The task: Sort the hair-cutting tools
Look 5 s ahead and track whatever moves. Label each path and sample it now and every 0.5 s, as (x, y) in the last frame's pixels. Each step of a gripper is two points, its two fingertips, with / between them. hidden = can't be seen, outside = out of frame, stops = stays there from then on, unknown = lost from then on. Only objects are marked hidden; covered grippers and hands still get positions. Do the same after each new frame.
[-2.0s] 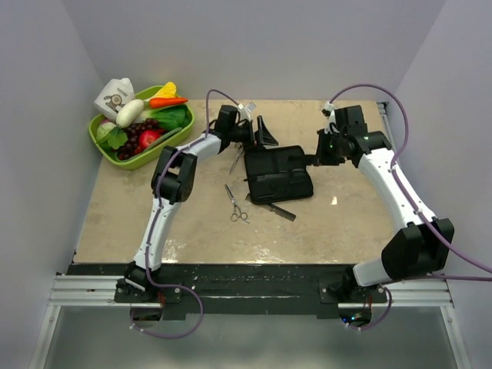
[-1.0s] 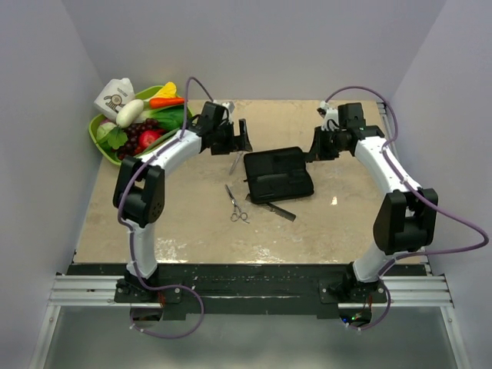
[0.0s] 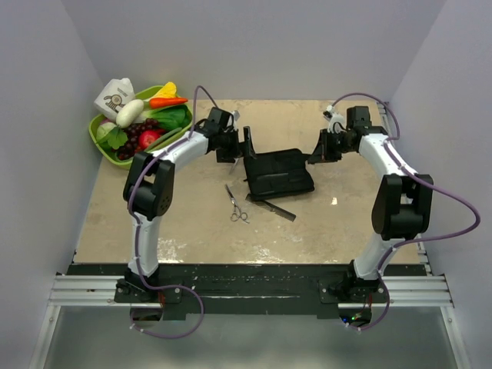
black zip case: (279, 175) (279, 175) (278, 175) (278, 175) (278, 175) (278, 175) (278, 175) (278, 175) (278, 175) (273, 177) (268, 180)
black comb with handle: (291, 160) (295, 165) (298, 168) (302, 167) (309, 164) (322, 157) (317, 163) (304, 175) (299, 176) (293, 179) (283, 181)
robot's left gripper: (236, 161)/(256, 157) (247, 163)/(267, 160) (247, 163)/(267, 161) (246, 163)/(266, 162) (244, 162)/(264, 161) (244, 162)/(264, 161) (234, 154)/(255, 152) (234, 160)/(256, 159) (240, 167)/(261, 166) (242, 163)/(264, 163) (245, 159)/(266, 159)
robot's right gripper: (309, 161)/(309, 161) (306, 175)/(306, 175) (307, 178)/(307, 178) (312, 180)/(313, 180) (321, 176)/(321, 176) (330, 169)/(331, 169) (335, 178)/(335, 178) (322, 194)/(322, 194) (318, 184)/(319, 185) (304, 186)/(305, 186) (302, 196)/(302, 196)

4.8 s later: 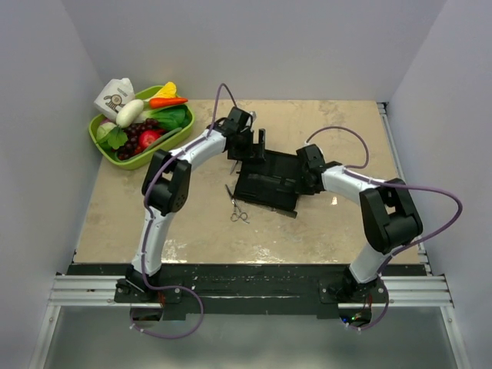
black comb with handle: (286, 183) (279, 178) (273, 173) (266, 168) (264, 173) (263, 177) (262, 177) (267, 167) (260, 147) (256, 135) (254, 128)
robot's left gripper: (244, 160)/(266, 159) (244, 157)/(266, 157) (247, 144)/(258, 140) (247, 154)/(246, 150) (245, 158)/(240, 155) (243, 160)/(240, 159) (243, 162)/(243, 162) (250, 146)/(250, 146) (244, 131)/(244, 131) (231, 121)/(231, 121) (226, 117)/(226, 117)
robot's right gripper: (300, 192)/(300, 192) (310, 181)/(310, 181) (291, 178)/(291, 177) (284, 203)/(284, 203) (282, 209)/(282, 208) (280, 209)/(280, 209) (279, 211)/(279, 211) (276, 206)/(279, 203) (279, 181)/(291, 171) (295, 132)/(312, 133) (292, 138)/(293, 139)

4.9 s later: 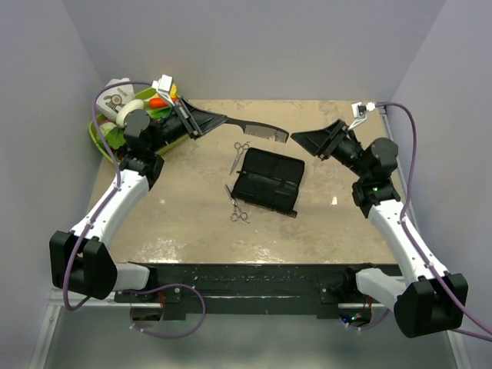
black comb with handle: (254, 128) (254, 127) (254, 127) (254, 127) (260, 127) (269, 127) (279, 128) (286, 147) (292, 164) stops
robot's left gripper: (226, 117)/(226, 117) (225, 119)/(225, 119) (224, 118)/(224, 118) (224, 119)/(224, 119) (224, 120)/(224, 120) (224, 124)/(224, 120) (219, 115)/(229, 109) (216, 144)/(231, 137) (226, 153)/(244, 150) (221, 157)/(240, 156) (227, 153)/(245, 152)
robot's right gripper: (292, 134)/(296, 135) (293, 136)/(292, 136) (291, 136)/(291, 136) (286, 134)/(286, 134) (281, 132)/(281, 132) (283, 131)/(283, 131) (307, 133)/(307, 133) (309, 159)/(309, 159) (317, 167)/(318, 167) stops

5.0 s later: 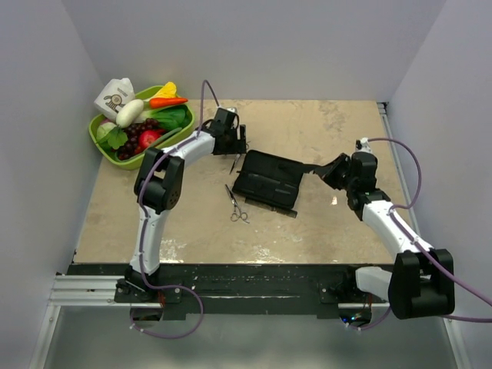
black comb with handle: (292, 167) (290, 167) (288, 167) (285, 166) (282, 164) (277, 161) (273, 161) (272, 162) (271, 163) stops
robot's left gripper: (227, 153)/(245, 152) (228, 151)/(246, 151) (228, 150)/(245, 150) (226, 152)/(244, 154) (226, 153)/(243, 154) (227, 153)/(243, 154) (227, 153)/(243, 155) (227, 154)/(243, 155) (224, 158)/(242, 161) (219, 146)/(242, 147) (212, 157)/(235, 158)
robot's right gripper: (317, 170)/(317, 170) (312, 170)/(313, 170) (310, 173)/(310, 173) (308, 172)/(308, 172) (302, 167)/(302, 167) (296, 162)/(296, 162) (289, 165)/(289, 165) (284, 161)/(301, 166) (284, 169)/(303, 170) (273, 203)/(291, 199) (271, 214)/(289, 209)

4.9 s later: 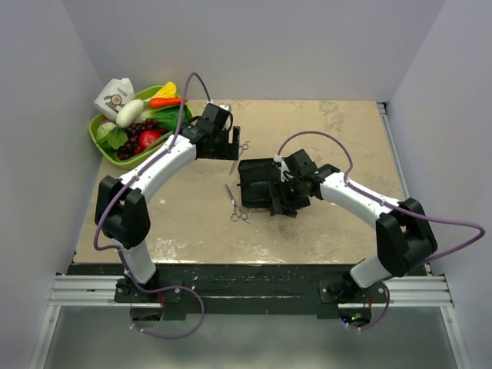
black comb with handle: (270, 165) (265, 161) (262, 159) stops
straight black comb: (271, 207) (269, 205) (268, 203) (268, 203) (270, 204) (271, 210) (269, 224) (265, 241) (263, 248) (263, 248) hidden
robot's left gripper: (213, 156)/(236, 157) (210, 159)/(233, 160) (209, 161)/(232, 162) (209, 161)/(232, 163) (209, 164)/(232, 165) (210, 167)/(233, 169) (211, 172)/(233, 174) (210, 176)/(232, 178) stops
robot's right gripper: (272, 214)/(289, 209) (267, 210)/(285, 207) (264, 206)/(281, 202) (267, 202)/(285, 198) (267, 208)/(284, 203) (276, 223)/(282, 221) (276, 233)/(281, 232) (272, 261)/(277, 260) (269, 273)/(287, 270) (269, 271)/(286, 268) (272, 271)/(280, 269)

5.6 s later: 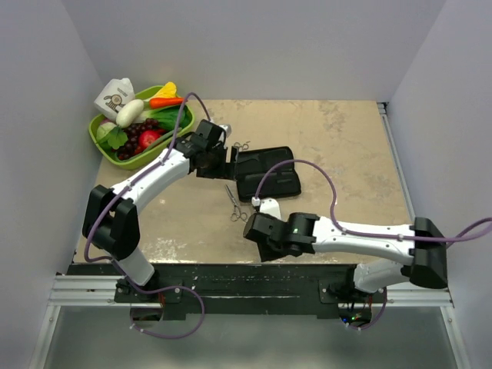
straight black comb: hidden (268, 224) (266, 223) (259, 217) (256, 214) (259, 210) (256, 209) (254, 209) (256, 203) (258, 160) (243, 131)
robot's left gripper: (215, 177)/(236, 179) (236, 166)/(254, 169) (242, 178)/(257, 177) (236, 192)/(249, 191) (234, 193)/(248, 192) (233, 196)/(247, 195) (234, 197)/(245, 196) (240, 198)/(241, 197) (242, 190)/(242, 190) (242, 142)/(242, 142) (218, 122)/(218, 122)
robot's right gripper: (263, 255)/(271, 252) (275, 249)/(282, 244) (276, 244)/(283, 239) (269, 242)/(275, 236) (271, 239)/(277, 233) (272, 237)/(279, 231) (266, 236)/(273, 229) (264, 236)/(270, 230) (257, 238)/(276, 219) (276, 155)/(302, 149) (292, 119)/(302, 121)

